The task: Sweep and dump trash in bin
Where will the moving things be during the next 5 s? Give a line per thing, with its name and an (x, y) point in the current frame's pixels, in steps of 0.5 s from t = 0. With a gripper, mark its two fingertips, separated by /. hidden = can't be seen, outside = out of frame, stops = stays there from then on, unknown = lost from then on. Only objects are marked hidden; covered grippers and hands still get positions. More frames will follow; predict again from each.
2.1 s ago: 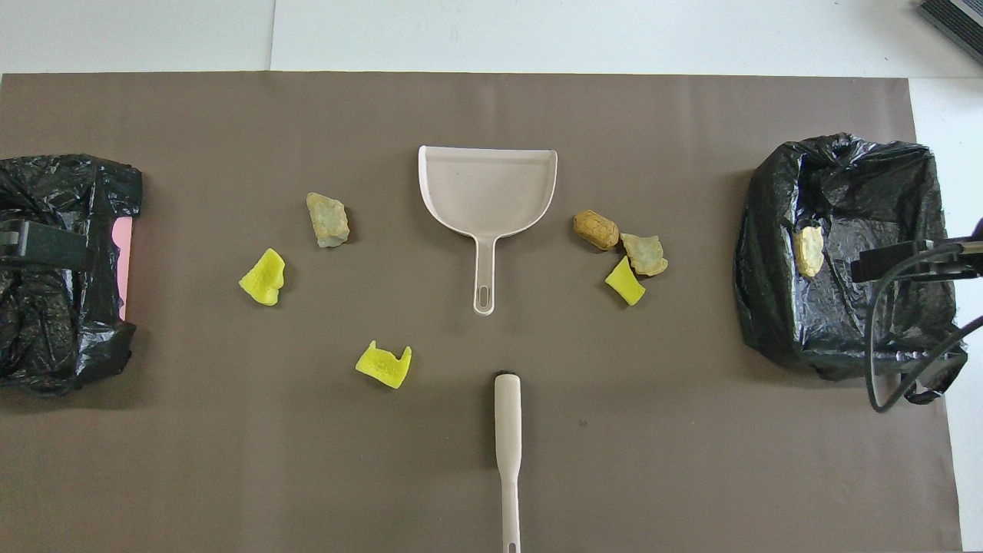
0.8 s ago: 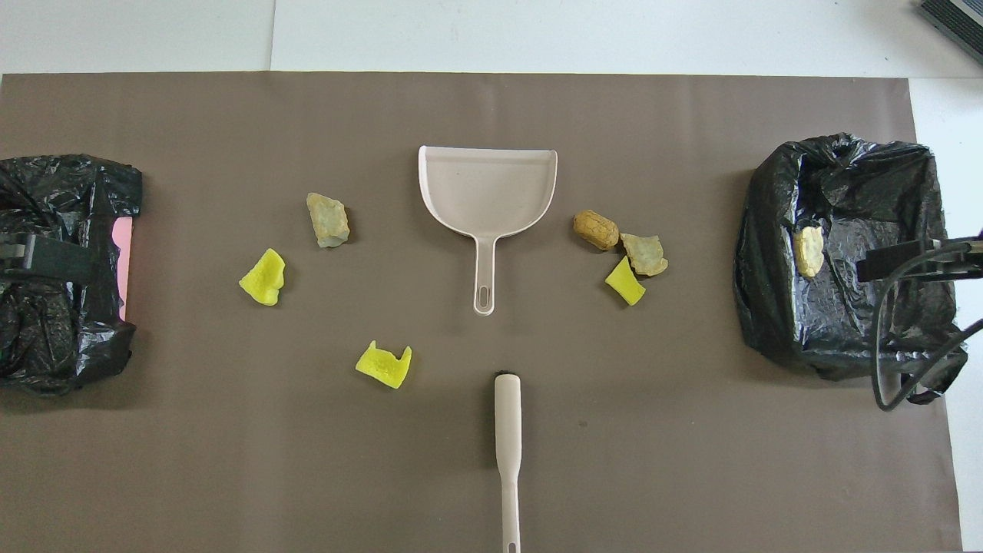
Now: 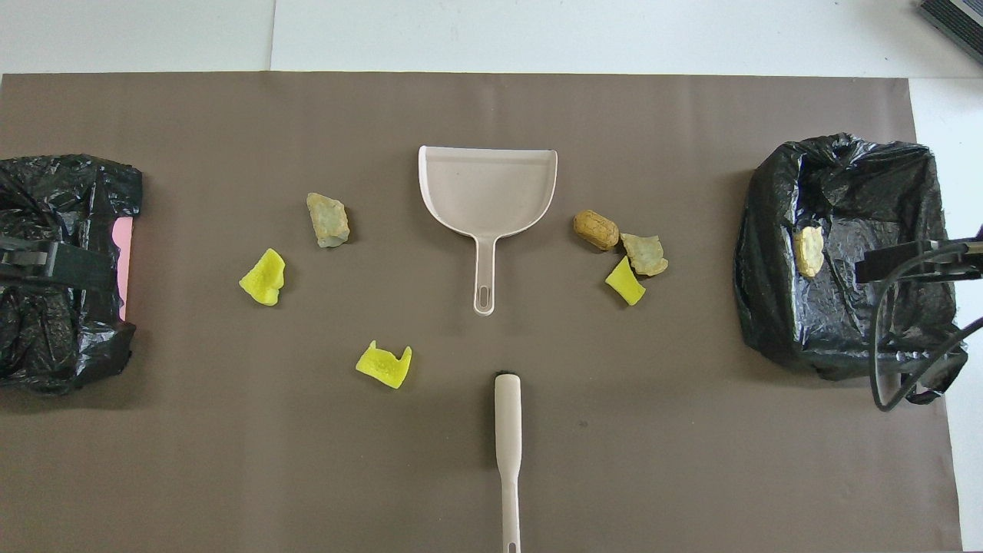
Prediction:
beige dustpan: (487, 206) (487, 206) (487, 206) (487, 206) (487, 206) (487, 206) (487, 206) (487, 206) (487, 206) (495, 205) (535, 187)
beige hand brush: (508, 461) (508, 461) (508, 461) (508, 461) (508, 461) (508, 461) (508, 461) (508, 461) (505, 459) (476, 444) (418, 417)
robot's left gripper: (116, 281)/(18, 275) (128, 285)/(31, 276) (189, 314)/(95, 297) (345, 388)/(259, 369) (482, 460)/(407, 447) (523, 504)/(459, 492) (531, 509)/(472, 497) (529, 508)/(480, 498) (510, 504)/(494, 501) (481, 500)/(464, 498) (414, 454)/(396, 455)
robot's right gripper: (945, 271)/(862, 272) (945, 271)/(861, 272) (936, 277)/(854, 279) (830, 249)/(756, 252) (709, 229)/(642, 229) (636, 229)/(575, 221) (540, 236)/(482, 231) (521, 257)/(465, 254) (520, 265)/(470, 262) (511, 266)/(492, 266) (589, 240)/(570, 248)

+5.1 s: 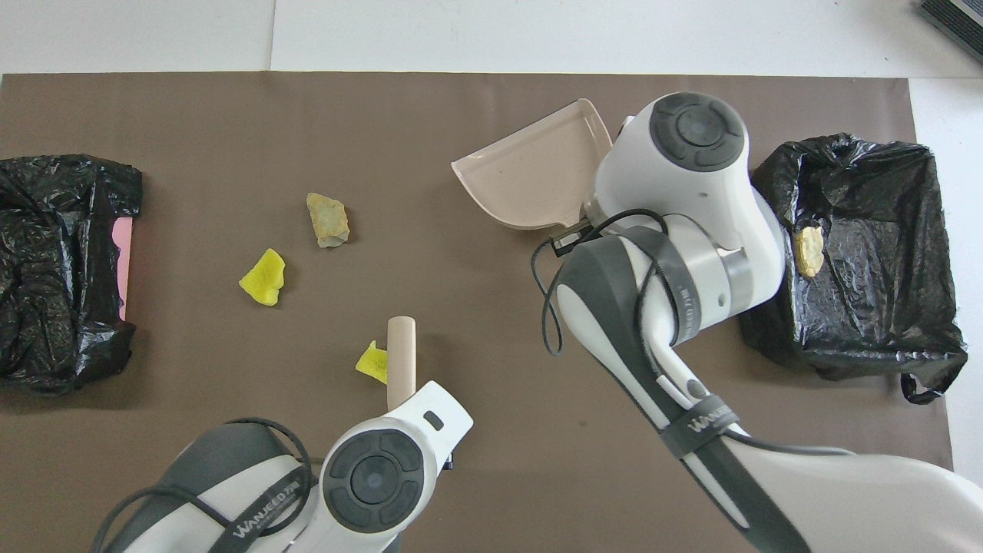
beige dustpan: (547, 181) (555, 218) (554, 259) (529, 285) (507, 302) (496, 310) stops
beige hand brush: (401, 409) (317, 362) (231, 318) (192, 307) (230, 317) (298, 337) (324, 356) (307, 381) (346, 401) (375, 390) (417, 372)
yellow sponge scrap: (264, 278) (264, 278) (264, 278) (264, 278) (285, 275) (345, 290) (384, 303) (384, 303) (384, 303) (384, 303) (463, 314)
notched yellow sponge scrap: (384, 366) (384, 366) (384, 366) (384, 366) (384, 366) (384, 366) (384, 366) (384, 366) (393, 364) (401, 357) (450, 348)
robot's left gripper: (387, 437)/(369, 438) (268, 366)/(250, 367) (194, 342)/(177, 342) (197, 346)/(180, 345) (235, 354)/(218, 351) (306, 373)/(290, 369) (326, 385)/(310, 380) (313, 416)/(295, 419) (385, 437)/(369, 445) (404, 400)/(389, 407) (423, 408)/(408, 405)
robot's right gripper: (640, 236)/(621, 247) (648, 265)/(637, 282) (615, 297)/(609, 316) (598, 310)/(593, 329) (572, 317)/(568, 336) stops

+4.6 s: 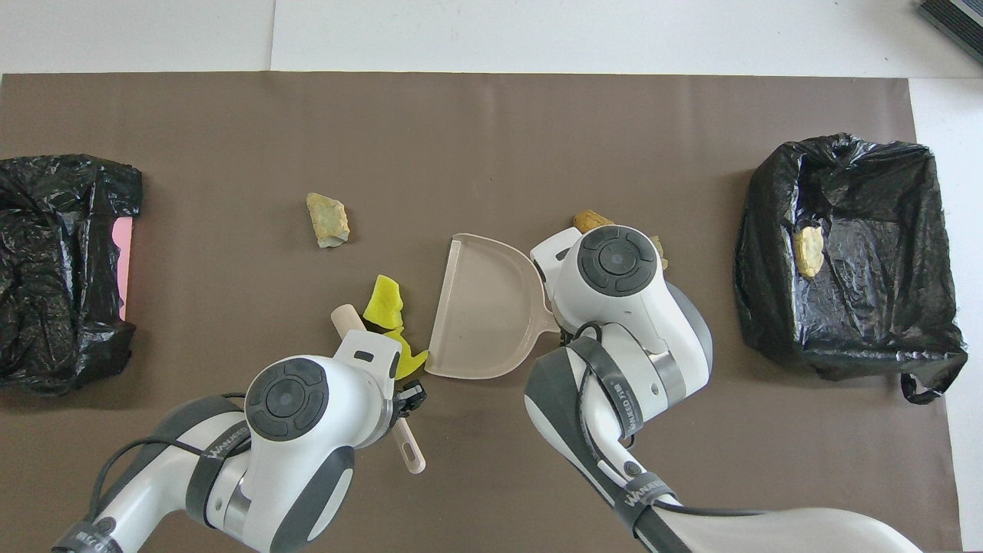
beige hand brush: (376, 386) (433, 367) (450, 339) (334, 256) (281, 235) (285, 246) (322, 266) (419, 281) (424, 278) (419, 287) (426, 307)
yellow sponge scrap: (384, 303) (494, 319) (517, 319) stops
notched yellow sponge scrap: (402, 355) (469, 346) (484, 334) (477, 322) stops
large pale bread chunk: (327, 220) (327, 220) (327, 220) (327, 220) (327, 220) (344, 232) (364, 255) (460, 279) (469, 278) (462, 270) (467, 265)
robot's left gripper: (405, 401)/(389, 405) (437, 403)/(421, 400) (420, 332)/(404, 329) (315, 284)/(300, 280) (251, 248)/(235, 244) (272, 278)/(259, 270) (365, 326)/(353, 318) (430, 322)/(415, 318) (421, 307)/(406, 307) (409, 316)/(394, 317) (449, 351)/(434, 349)

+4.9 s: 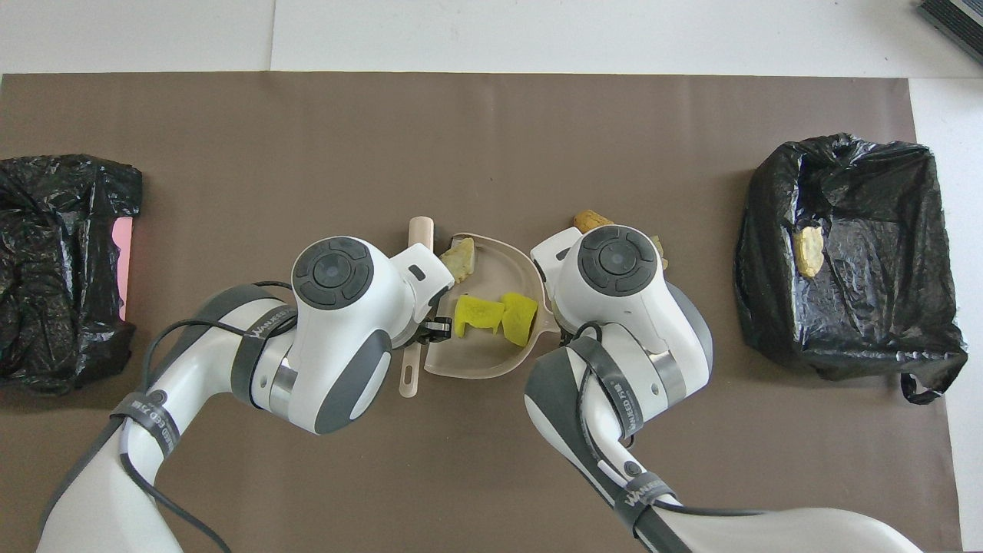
beige dustpan: (496, 310) (496, 310) (496, 310) (511, 301) (688, 281) (872, 260) (937, 262) (955, 274) (955, 276) (889, 247) (797, 215)
beige hand brush: (416, 303) (451, 318) (416, 302) (387, 298) (418, 377) (452, 459) (456, 468) stops
yellow sponge scrap: (519, 318) (519, 318) (519, 318) (531, 312) (708, 299) (892, 285) (962, 280) (948, 286) (919, 286) (913, 266) (908, 250)
notched yellow sponge scrap: (478, 315) (479, 315) (479, 315) (491, 308) (660, 288) (837, 267) (905, 275) (902, 300) (882, 315) (883, 310) (885, 306)
large pale bread chunk: (456, 261) (492, 273) (490, 273) (503, 266) (681, 246) (866, 224) (918, 224) (883, 244) (837, 253) hidden hidden
robot's left gripper: (436, 343)/(420, 342) (450, 347)/(435, 345) (402, 330)/(386, 329) (396, 344)/(379, 344) (446, 433)/(430, 434) (467, 506)/(450, 508) (471, 510)/(455, 513) (482, 488)/(432, 491) (463, 360)/(398, 357) (332, 278)/(255, 267) (159, 295)/(66, 279)
robot's right gripper: (572, 317)/(568, 335) (572, 317)/(568, 335) (572, 317)/(568, 335) (619, 308)/(613, 327) (763, 302)/(753, 323) outside/(977, 325) outside outside outside outside (915, 244)/(899, 269)

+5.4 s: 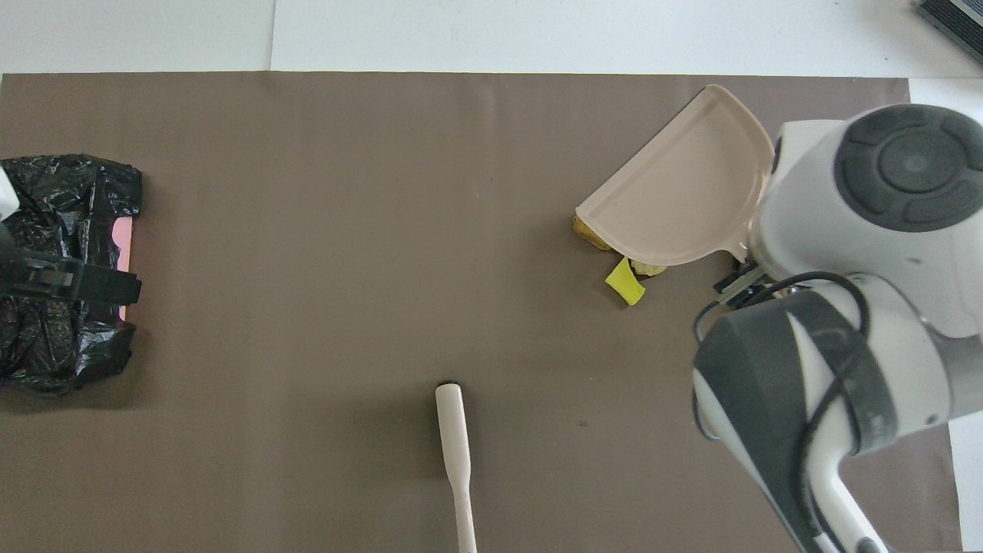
beige dustpan: (697, 194) (523, 191) (482, 200) (452, 220) (452, 220) (452, 220) (452, 220) (452, 220) (452, 220) (452, 220) (461, 218)
beige hand brush: (458, 470) (458, 470) (458, 470) (458, 470) (458, 470) (458, 470) (458, 470) (457, 470) (456, 470) (482, 441) (552, 395)
robot's left gripper: (120, 285)/(25, 274) (106, 273)/(9, 260) (105, 272)/(8, 260) (108, 273)/(11, 260) (120, 274)/(24, 259) (121, 275)/(24, 259) (129, 241)/(33, 225) (298, 204)/(221, 179) (429, 248)/(364, 232) (479, 297)/(423, 286) (483, 297)/(428, 290)
robot's right gripper: (718, 260)/(695, 274) (532, 257)/(511, 257) (472, 267)/(453, 266) (467, 282)/(439, 281) (502, 281)/(442, 278) (506, 413)/(440, 417) (492, 493)/(430, 502) (498, 532)/(441, 542) (481, 534)/(456, 539) (490, 507)/(473, 509) (563, 462)/(546, 464)

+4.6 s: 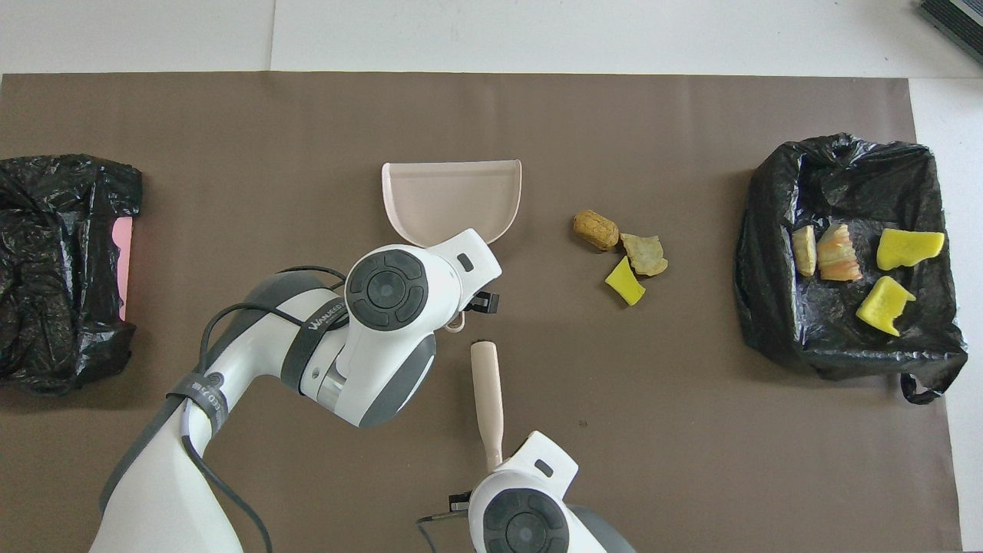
beige dustpan: (452, 220) (465, 218) (474, 214) (472, 202) (447, 225) (453, 250) (455, 267) (453, 275) (452, 282) (446, 289) (443, 291)
beige hand brush: (491, 430) (575, 382) (651, 334) (694, 287) (695, 269) (662, 277) (595, 277) (551, 271) (582, 271) (589, 317) (546, 323)
brown oval nugget: (596, 230) (596, 230) (596, 230) (596, 230) (596, 230) (578, 228) (536, 225) (502, 219) (500, 219) (502, 227) (489, 233)
small pale bread chunk: (645, 253) (645, 253) (645, 253) (645, 253) (645, 253) (621, 261) (552, 265) (508, 261) (514, 256) (519, 263) (495, 267)
small yellow sponge wedge: (625, 283) (625, 283) (625, 283) (625, 283) (625, 283) (613, 292) (583, 308) (571, 313) (570, 313) (554, 317) hidden
robot's left gripper: (478, 297)/(422, 287) (483, 298)/(431, 291) (468, 291)/(449, 288) (445, 275)/(426, 270) (390, 284)/(375, 271) (380, 298)/(371, 280) (373, 310)/(367, 291) (372, 317)/(366, 298) (368, 315)/(364, 296) (359, 317)/(356, 298) (358, 320)/(355, 300)
robot's right gripper: (506, 493)/(489, 495) (587, 448)/(570, 449) (665, 394)/(648, 394) (738, 307)/(720, 311) (735, 307)/(719, 314) (688, 325)/(672, 330) (592, 326)/(577, 329) (566, 324)/(551, 326) (672, 371)/(654, 373) (619, 389)/(603, 392) (521, 377)/(505, 378)

